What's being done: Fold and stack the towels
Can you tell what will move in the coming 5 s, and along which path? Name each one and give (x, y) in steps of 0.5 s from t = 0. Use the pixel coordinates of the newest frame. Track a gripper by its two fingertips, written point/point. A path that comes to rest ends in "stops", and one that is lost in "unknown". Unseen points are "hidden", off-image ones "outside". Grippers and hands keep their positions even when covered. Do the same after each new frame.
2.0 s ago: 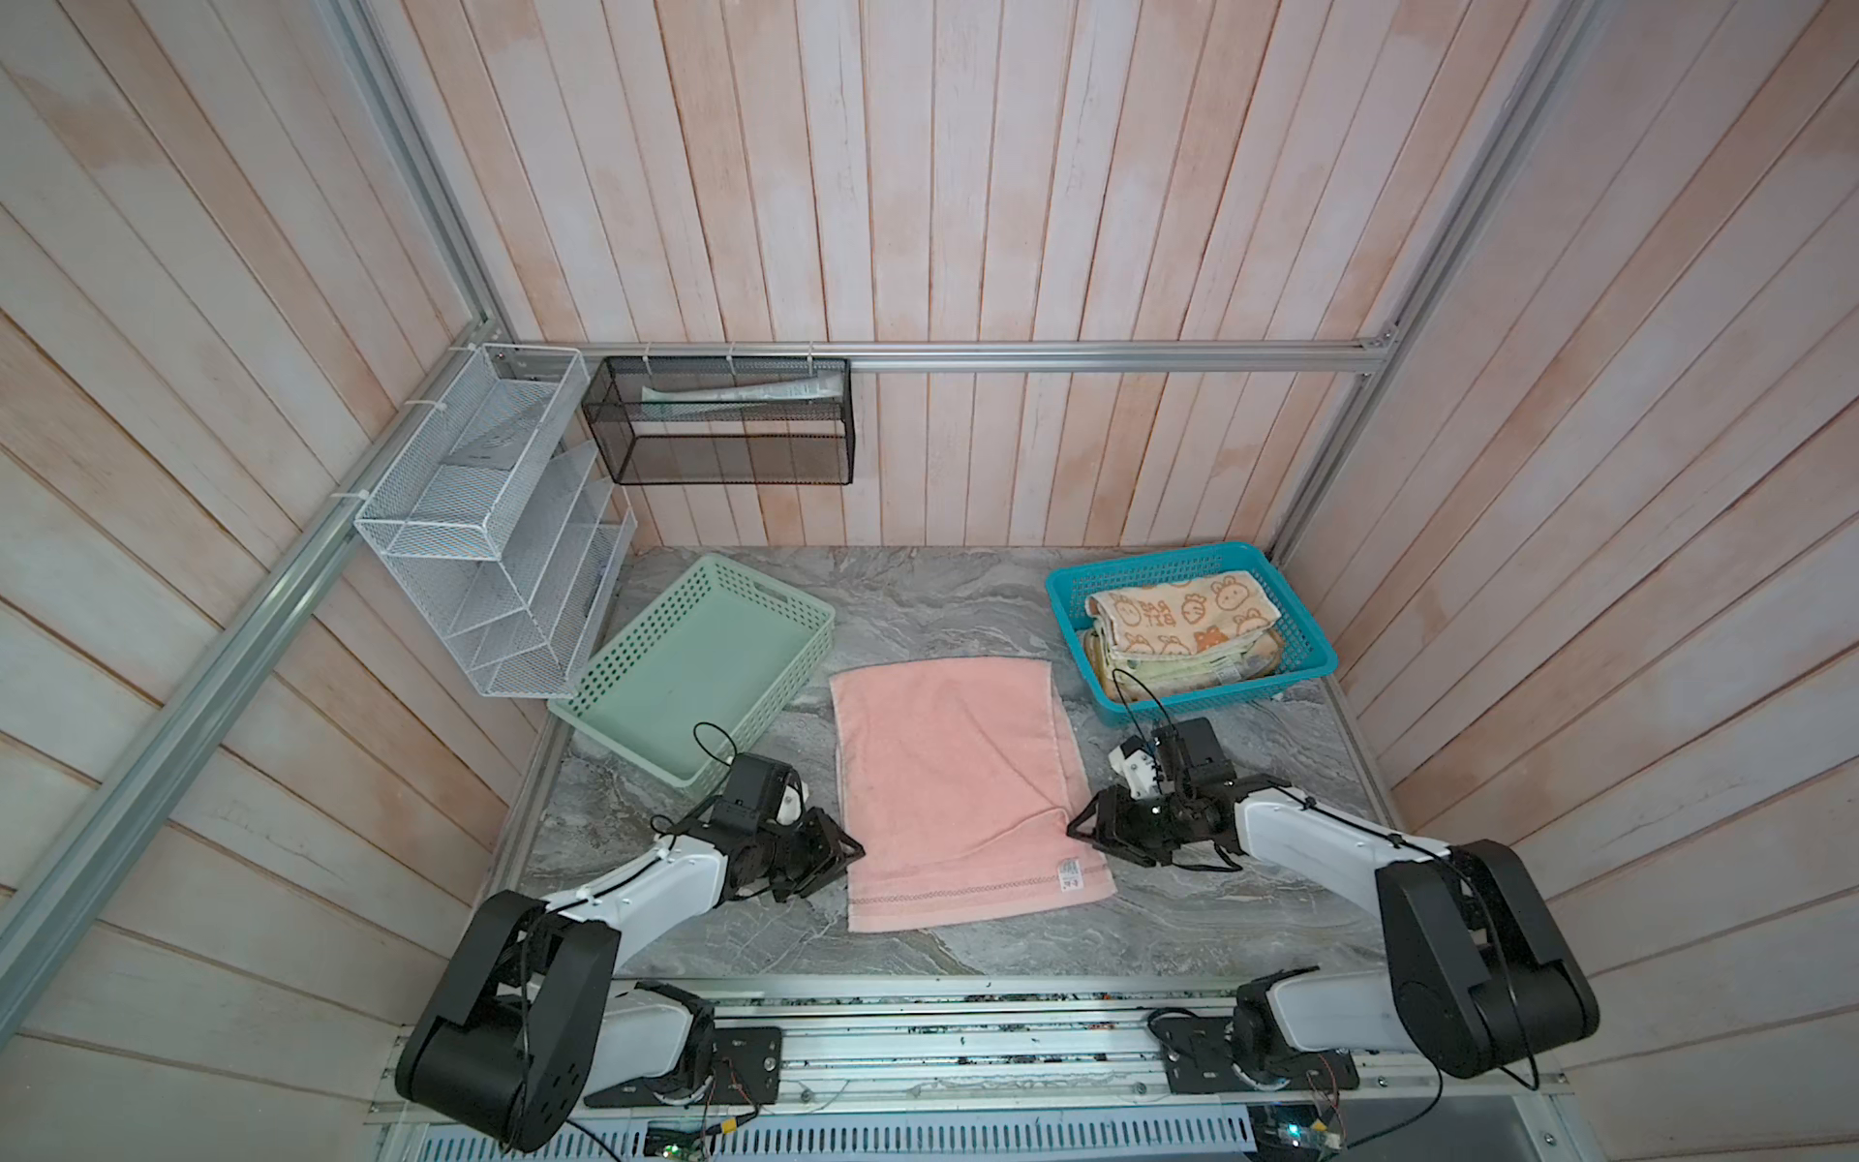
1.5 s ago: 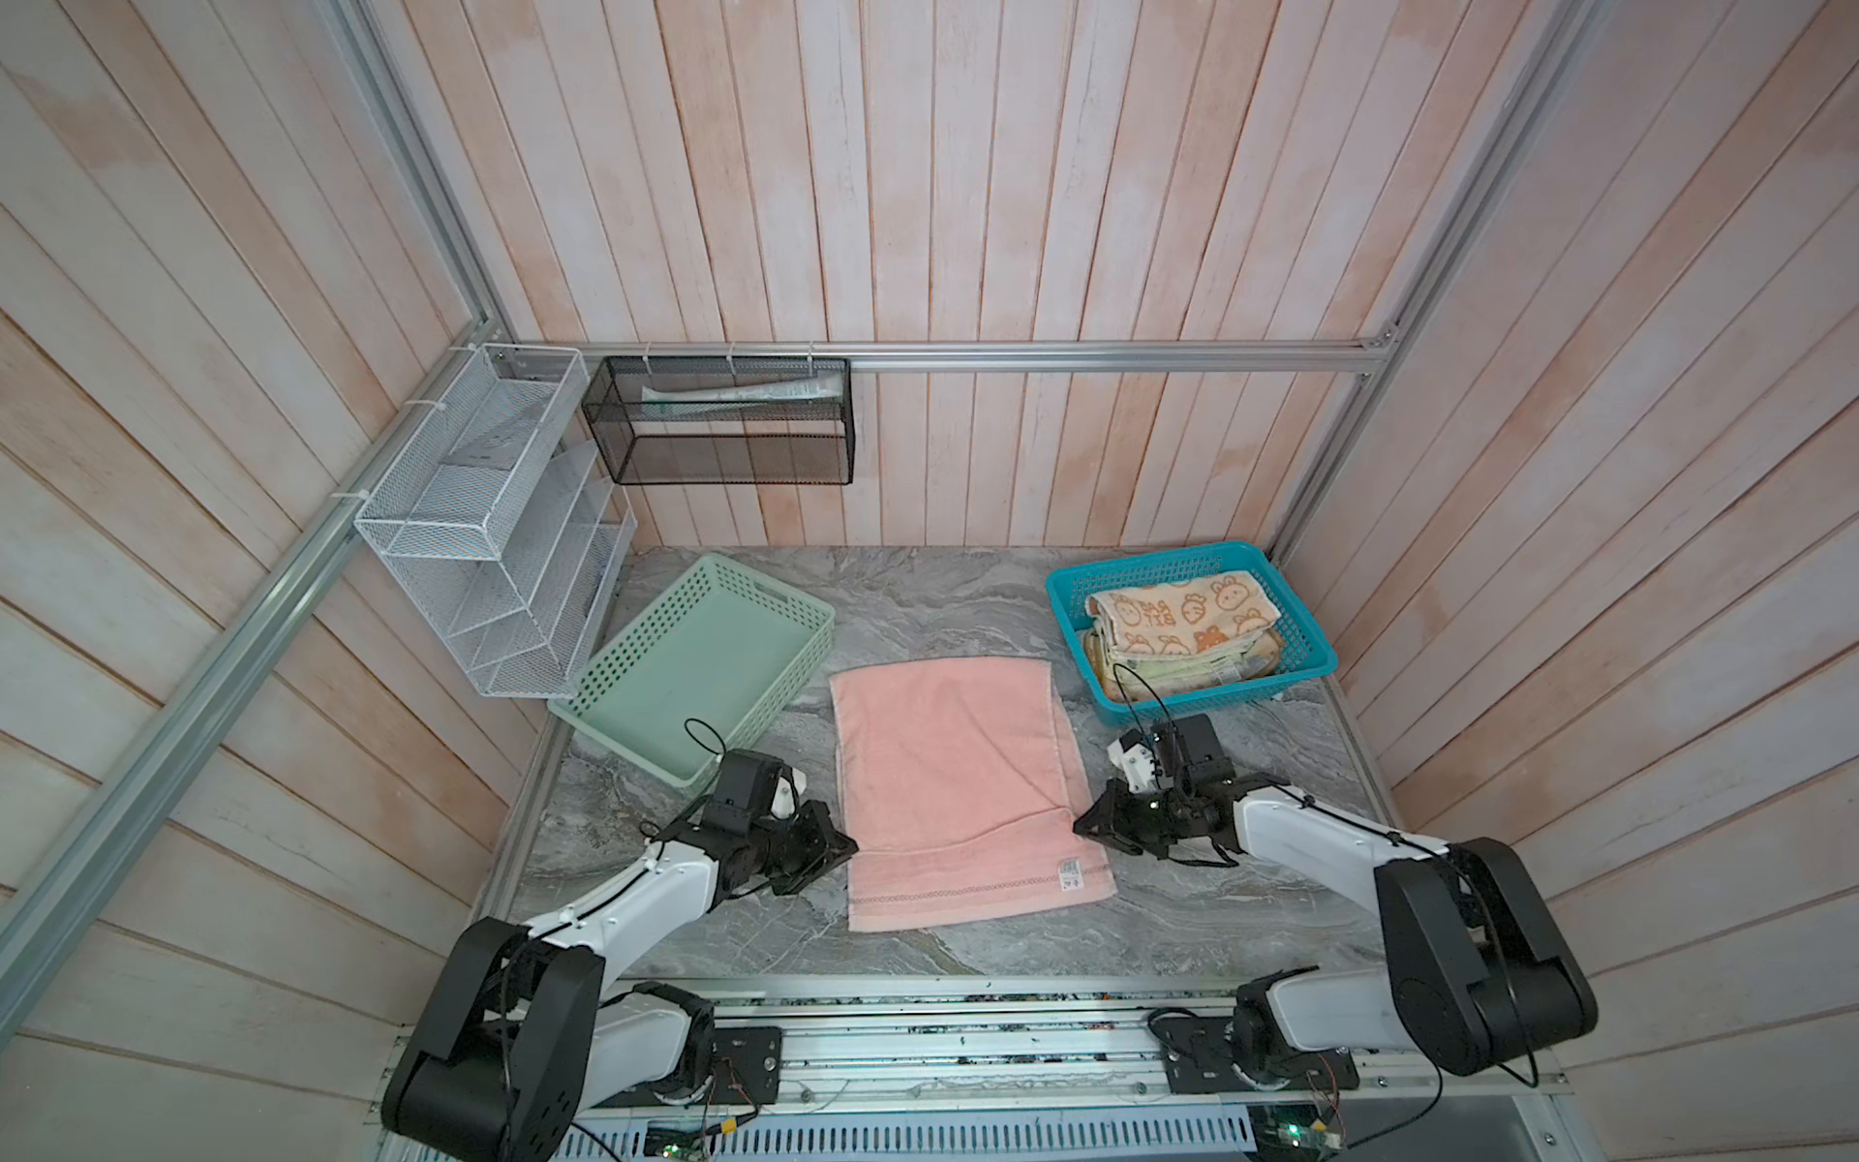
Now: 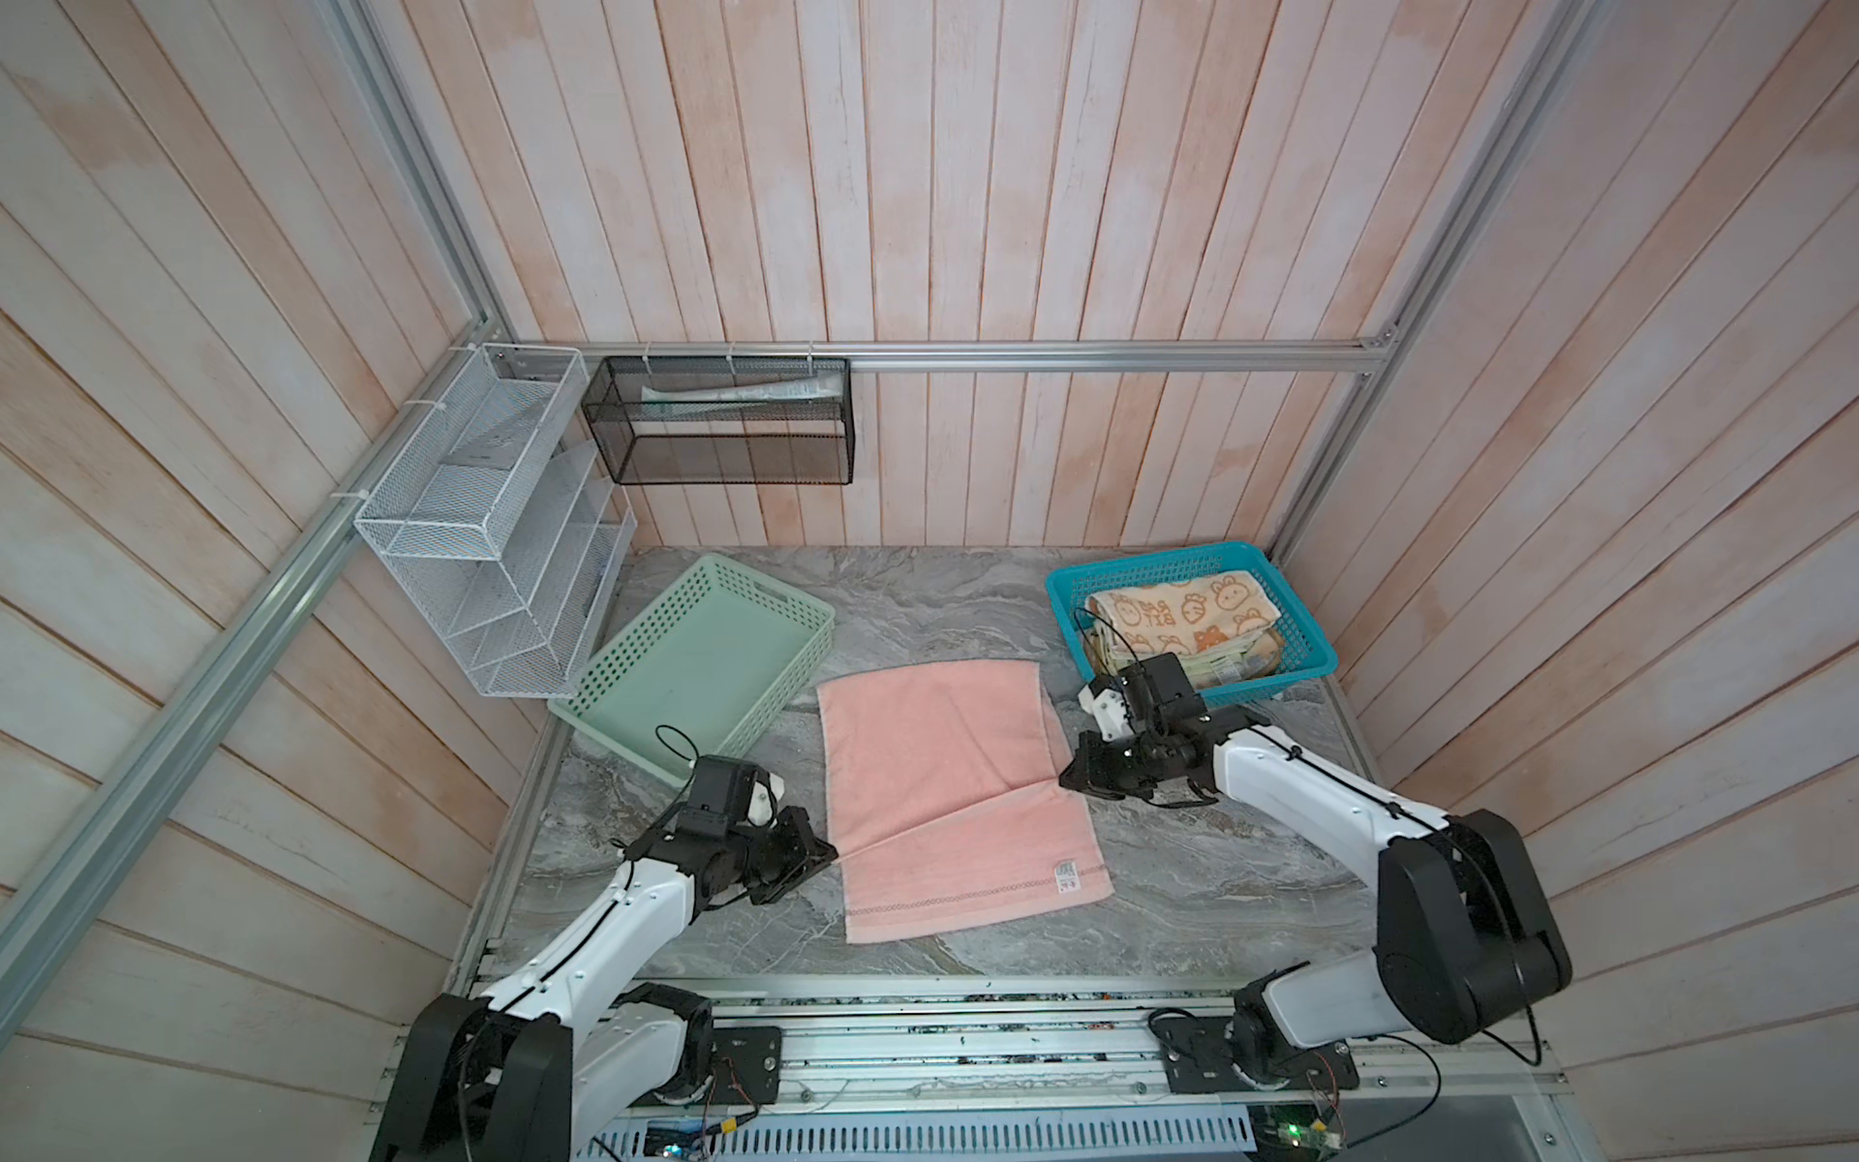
left gripper: (840, 848)/(834, 857) (866, 840)/(860, 848) (866, 896)/(860, 906) (873, 897)/(867, 907) (867, 833)/(861, 841) (849, 802)/(845, 811) (839, 840)/(834, 848) (837, 841)/(829, 850) (848, 866)/(825, 887) stops
right gripper: (1057, 776)/(1063, 784) (1098, 755)/(1104, 764) (1092, 838)/(1098, 849) (1075, 852)/(1081, 862) (1064, 798)/(1070, 806) (1074, 777)/(1079, 786) (1072, 813)/(1078, 823) (1057, 834)/(1063, 843) (1057, 866)/(1067, 877) stops

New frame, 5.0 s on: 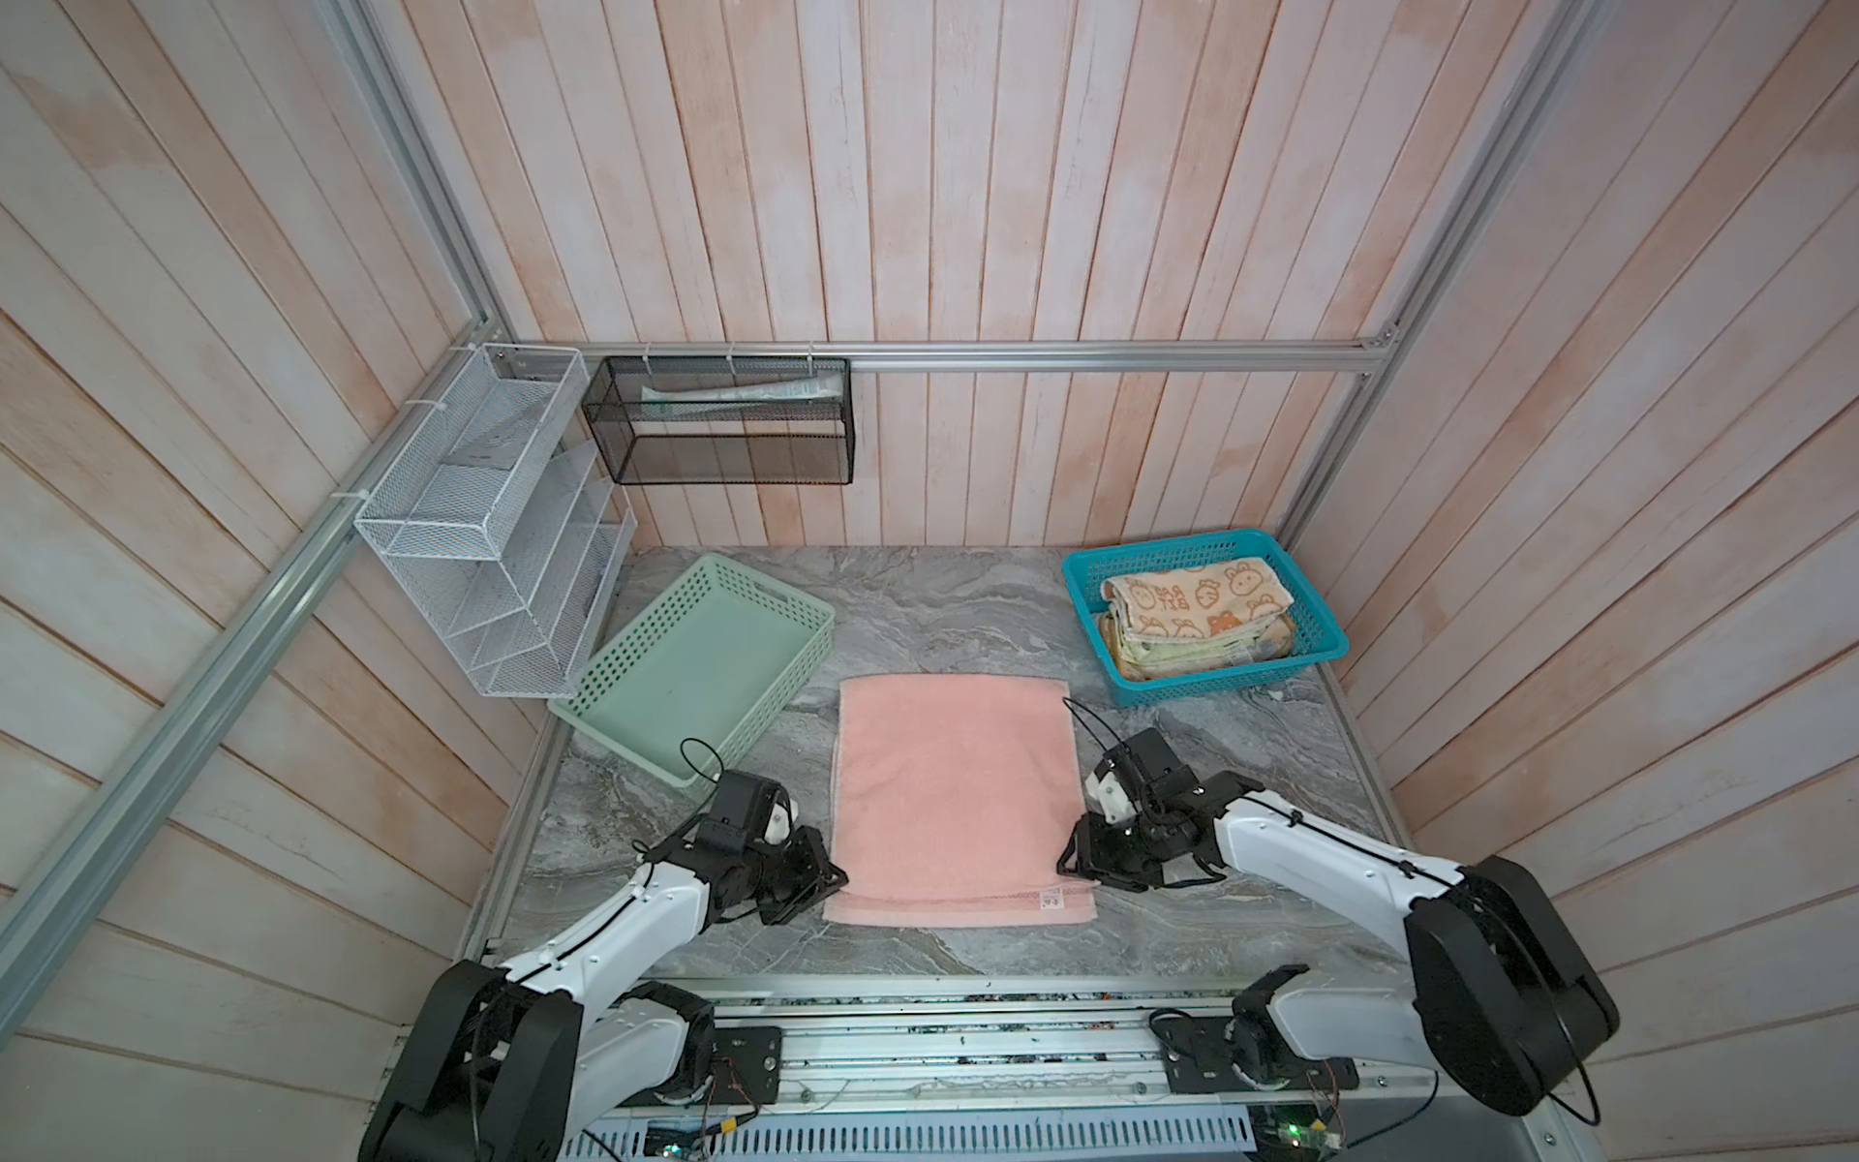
left gripper: (848, 874)/(840, 886) (848, 851)/(842, 860) (834, 783)/(829, 792) (830, 800)/(824, 808) (830, 855)/(824, 864) (835, 917)/(829, 926) (842, 841)/(837, 852) (850, 766)/(844, 778) (856, 699)/(851, 714) (854, 692)/(851, 706) (840, 677)/(834, 689)
right gripper: (1054, 866)/(1063, 874) (1066, 842)/(1072, 851) (1077, 783)/(1083, 791) (1079, 771)/(1085, 780) (1081, 827)/(1088, 836) (1076, 903)/(1082, 914) (1061, 832)/(1068, 845) (1047, 761)/(1054, 775) (1034, 699)/(1043, 714) (1037, 695)/(1046, 712) (1049, 675)/(1058, 693)

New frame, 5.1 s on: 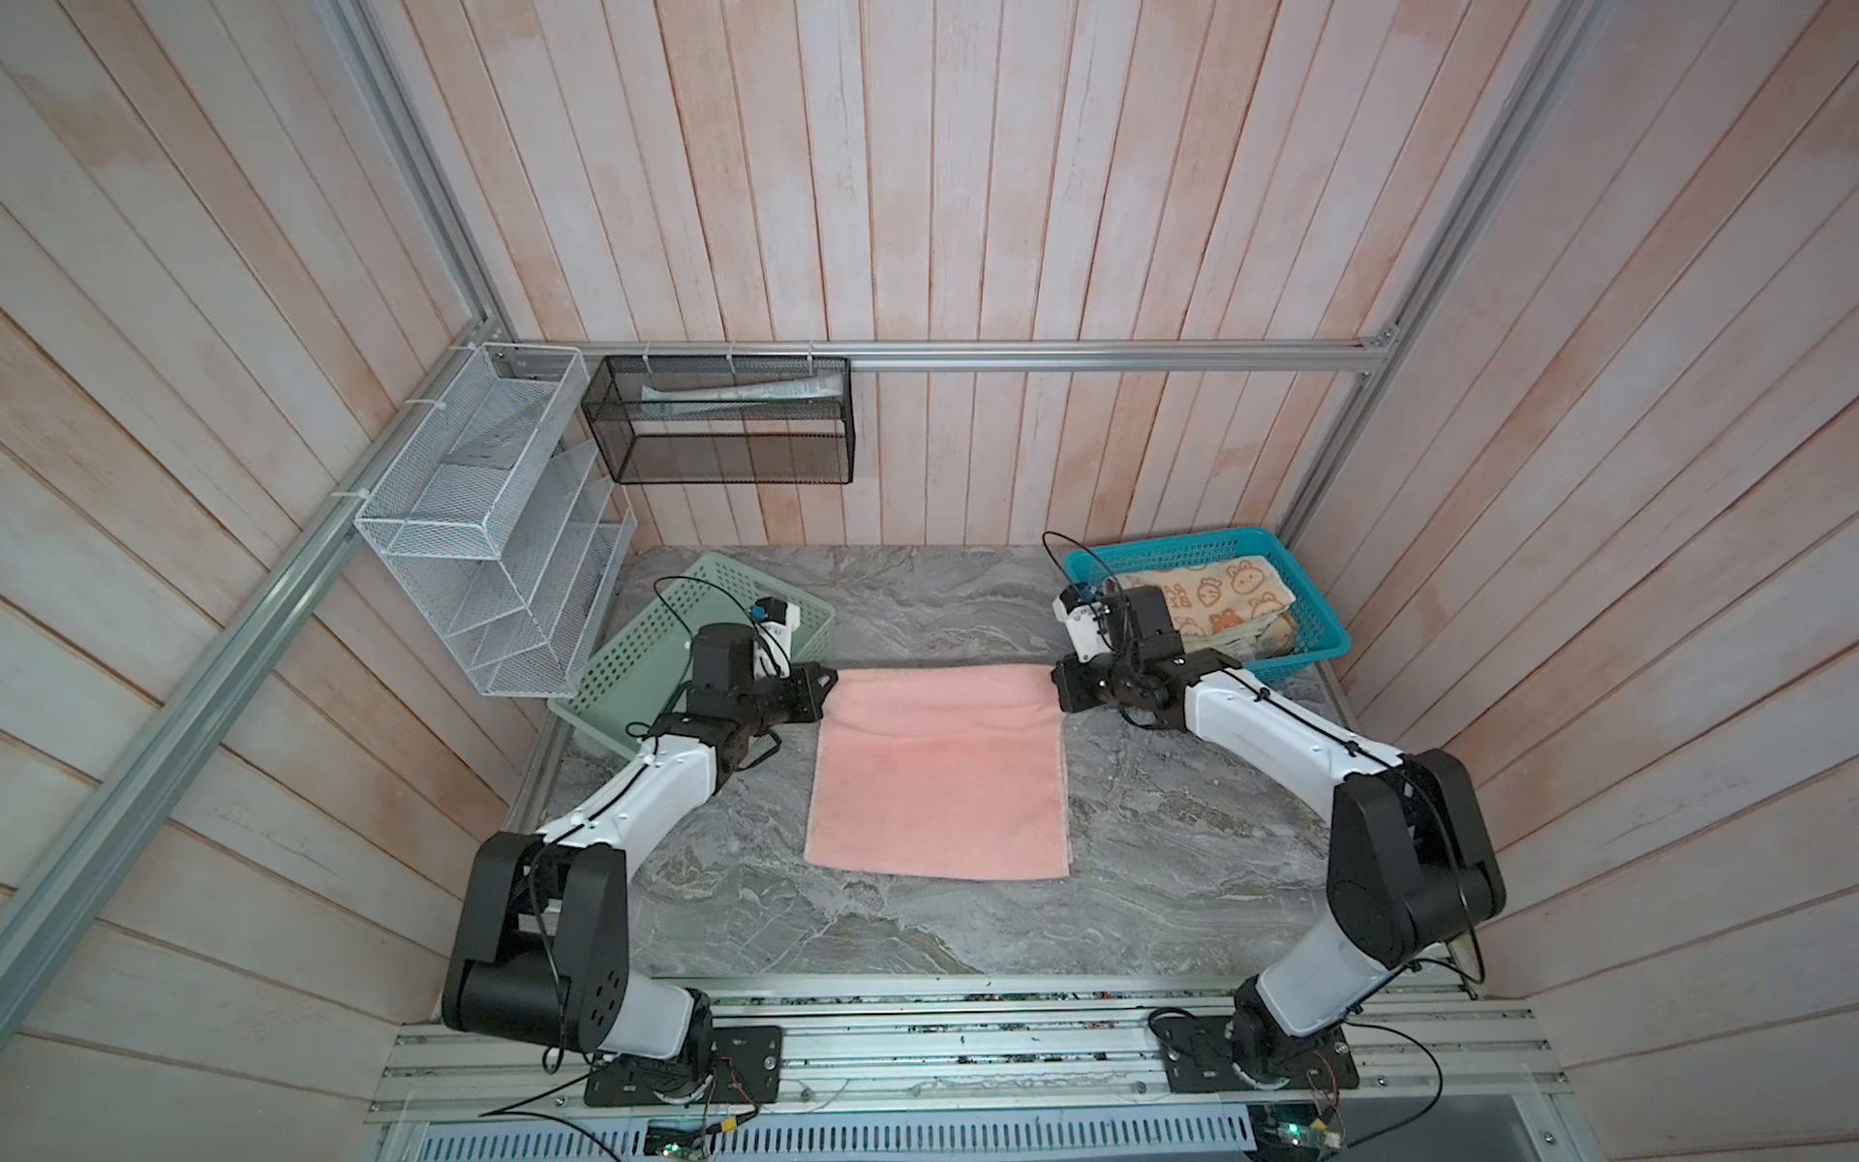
pink towel: (938, 773) (939, 800) (941, 808) (941, 808) (943, 811) (946, 806) (952, 783) (958, 760) (1052, 629) (1035, 625) (1019, 621)
teal plastic basket: (1205, 613) (1205, 613) (1205, 613) (1205, 613) (1205, 613) (1205, 613) (1205, 613) (1205, 613) (1194, 619) (1152, 639) (1109, 658)
stack of patterned towels: (1200, 613) (1200, 613) (1200, 613) (1200, 613) (1200, 613) (1200, 613) (1200, 613) (1200, 613) (1188, 622) (1146, 642) (1103, 661)
left gripper: (837, 674)/(831, 686) (830, 751)/(824, 763) (825, 787)/(819, 796) (825, 794)/(817, 805) (823, 793)/(818, 815) (837, 792)/(833, 823) (882, 797)/(874, 825) (926, 801)/(915, 828) (906, 773)/(900, 800) (898, 758)/(890, 785) (889, 742)/(881, 771)
right gripper: (1051, 671)/(1060, 688) (1044, 755)/(1052, 764) (1051, 796)/(1060, 805) (1049, 807)/(1058, 816) (1047, 826)/(1057, 836) (1041, 821)/(1052, 833) (1026, 765)/(1038, 779) (1012, 710)/(1023, 724) (1099, 585)/(1102, 605) (1083, 578)/(1089, 597) (1068, 571)/(1075, 589)

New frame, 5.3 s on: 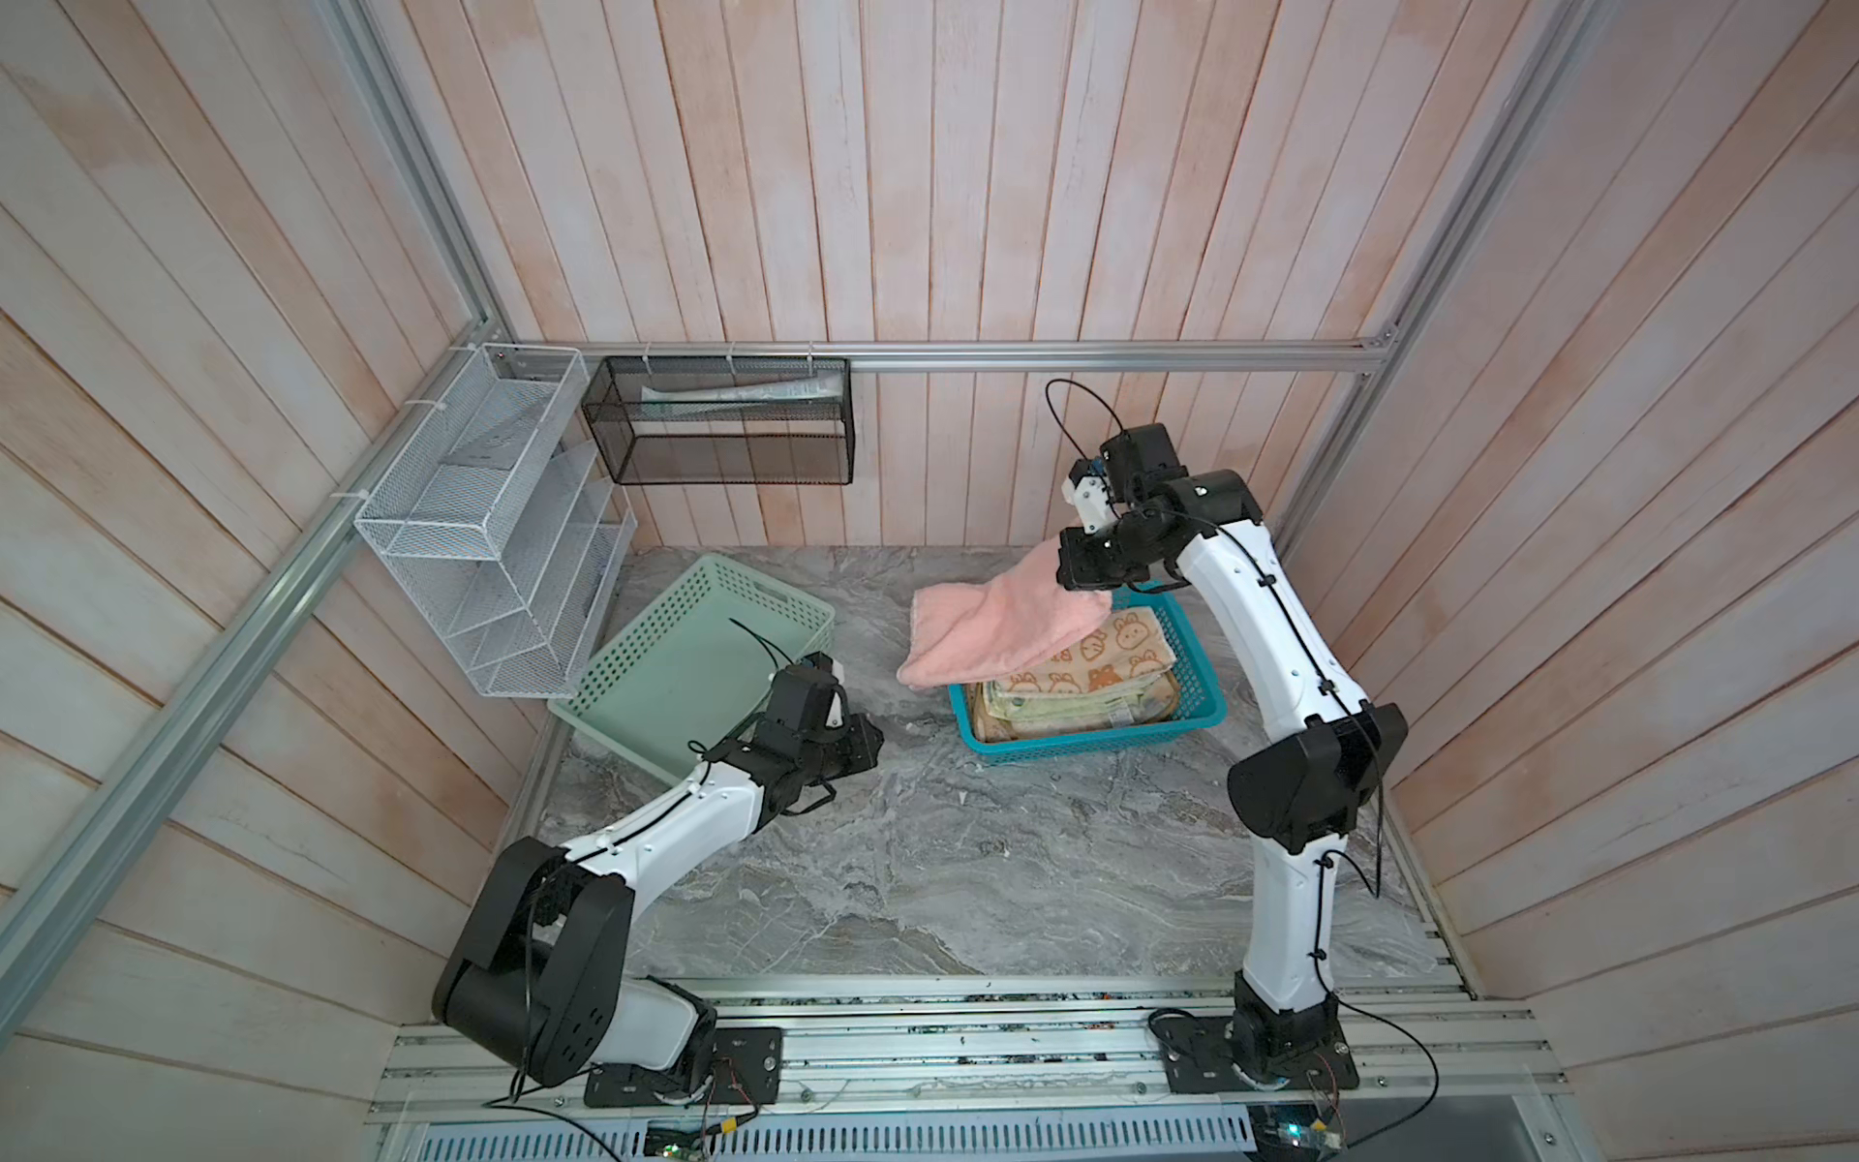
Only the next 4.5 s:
pink towel: (1008, 619) (1033, 636) (1057, 652) stops
left gripper: (883, 732)/(874, 761) (880, 734)/(873, 763) (876, 737)/(872, 766) (839, 703)/(841, 741) (733, 693)/(765, 711) (665, 714)/(738, 711) (657, 707)/(745, 700) stops
right gripper: (1057, 566)/(1066, 584) (1085, 583)/(1095, 608) (1113, 600)/(1124, 633) (1165, 594)/(1168, 635) (1189, 665)/(1216, 679) (1180, 709)/(1251, 709) (1188, 694)/(1272, 697) stops

